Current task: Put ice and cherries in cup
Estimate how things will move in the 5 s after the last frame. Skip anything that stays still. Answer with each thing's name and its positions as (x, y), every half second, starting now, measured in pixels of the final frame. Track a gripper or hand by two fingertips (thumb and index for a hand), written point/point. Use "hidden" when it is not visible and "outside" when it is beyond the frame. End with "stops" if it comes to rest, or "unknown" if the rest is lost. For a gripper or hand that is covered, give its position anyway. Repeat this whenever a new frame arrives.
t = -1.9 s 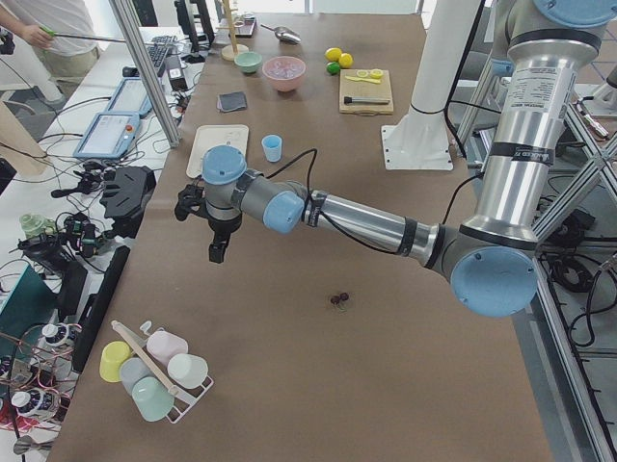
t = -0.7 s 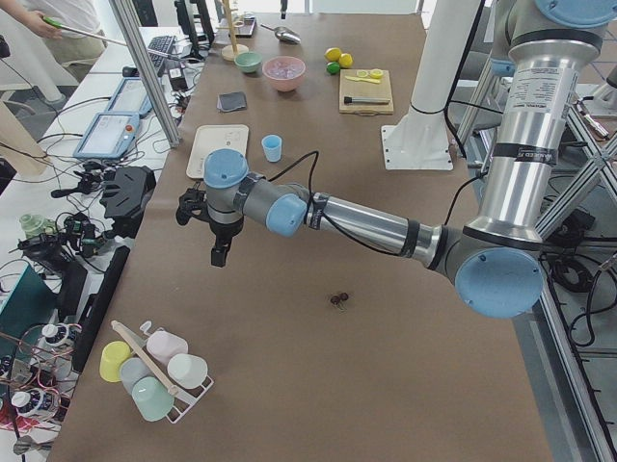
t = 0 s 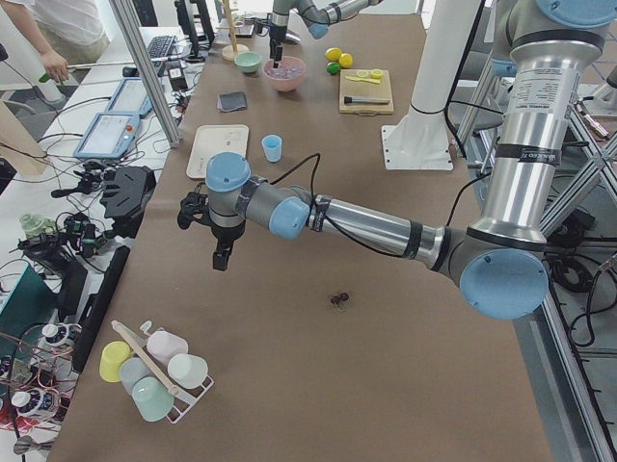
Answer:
clear ice cube: (278, 73) (278, 73) (278, 73) (278, 73) (278, 73) (276, 69) (272, 69) (267, 73) (263, 92) (264, 115) (267, 128)
human hand: (67, 70)/(66, 80) (93, 40)/(95, 50) outside outside outside outside outside outside outside outside outside
robot's right gripper: (273, 64)/(269, 55) (277, 72)/(272, 63) (277, 73)/(270, 63) (277, 73)/(270, 65) (275, 72)/(273, 69) (273, 65)/(271, 62) (272, 62)/(270, 60) (264, 61)/(262, 58) (262, 87)/(261, 84) (265, 118)/(264, 114) (267, 131)/(266, 128)

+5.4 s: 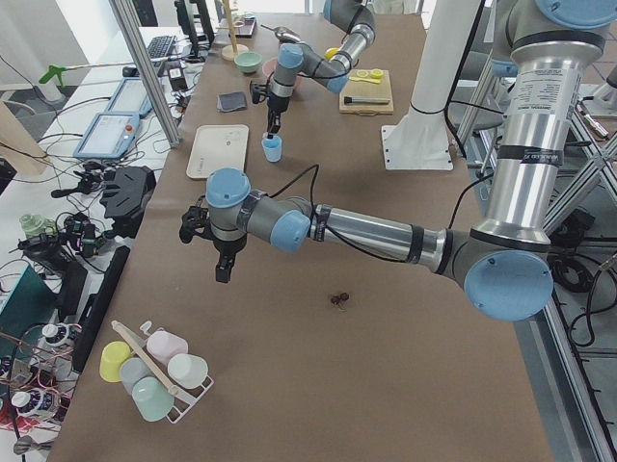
robot's right gripper: (267, 135)/(266, 131) (267, 130)/(264, 117) (274, 84)/(270, 74) (288, 60)/(283, 49) (291, 68)/(284, 58) (291, 71)/(284, 61) (292, 73)/(285, 62) (293, 76)/(287, 67) (291, 74)/(289, 72) (290, 72)/(290, 72) (288, 73)/(284, 67)

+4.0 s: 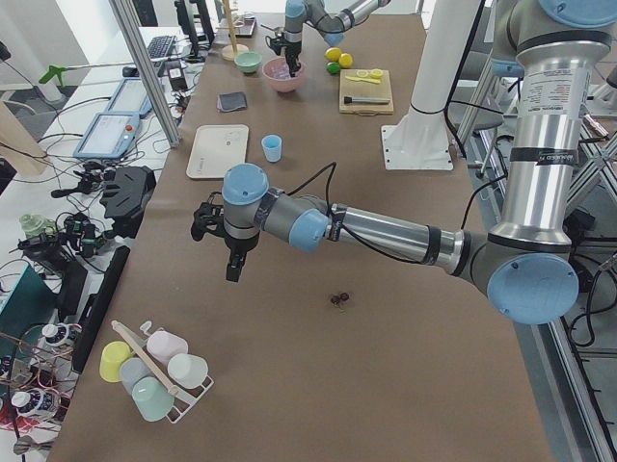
robot's right gripper: (291, 74)/(289, 72) (290, 72)/(290, 72) (289, 73)/(284, 67) (286, 75)/(279, 63) (283, 76)/(276, 65) (282, 76)/(276, 66) (282, 76)/(277, 68) (281, 74)/(278, 69) (281, 73)/(278, 67) (280, 61)/(277, 55) (278, 74)/(276, 68)

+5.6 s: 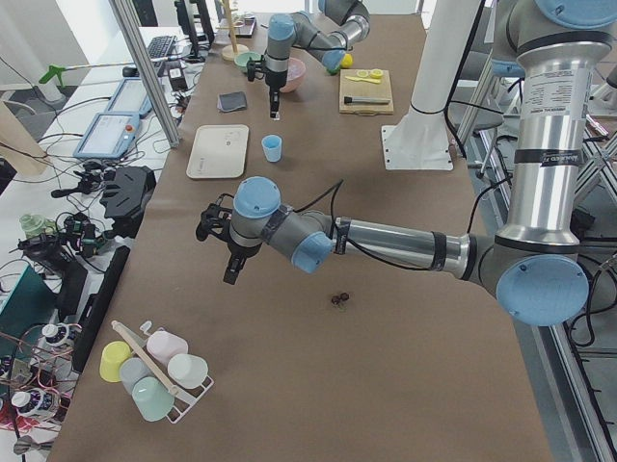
robot's left gripper: (231, 278)/(244, 249) (230, 281)/(244, 252) (231, 281)/(244, 252) (235, 277)/(248, 248) (245, 281)/(257, 251) (291, 302)/(301, 273) (318, 316)/(325, 287) (327, 311)/(333, 284) (329, 308)/(335, 283) (333, 308)/(337, 292) (332, 308)/(334, 301)
robot's right gripper: (270, 113)/(270, 106) (266, 123)/(266, 116) (265, 133)/(265, 126) (268, 138)/(267, 131) (268, 141)/(268, 129) (265, 110)/(264, 97) (272, 42)/(268, 32) (281, 7)/outside stops

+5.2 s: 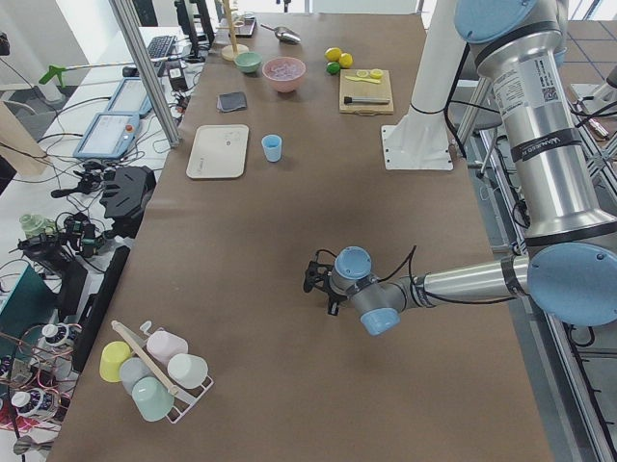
dark red cherries: (338, 301) (317, 259) (294, 204) (270, 140) (267, 137) (265, 136) (269, 141) stops
robot's left gripper: (331, 305)/(332, 299) (322, 269)/(323, 263) (280, 193)/(281, 187) (266, 137)/(266, 132) (259, 131)/(260, 127) (262, 135)/(262, 131) (268, 138)/(269, 131) (256, 144)/(257, 125) (229, 193)/(232, 169) (213, 265)/(217, 234) (207, 300)/(216, 264)

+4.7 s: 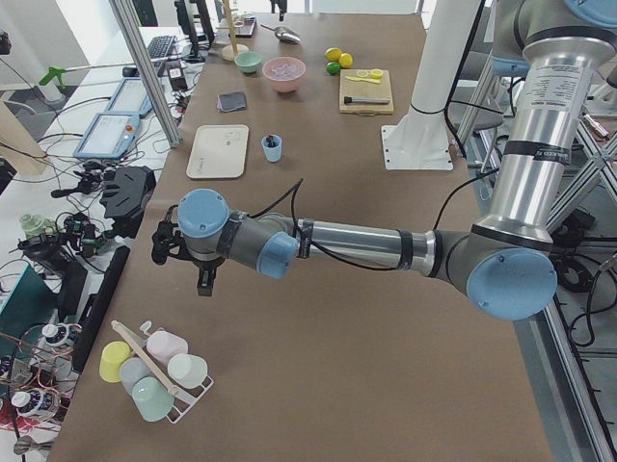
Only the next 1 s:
robot's left gripper: (208, 287)/(214, 252) (208, 298)/(219, 262) (219, 280)/(233, 248)
robot's right gripper: (279, 16)/(271, 9) (277, 6)/outside outside

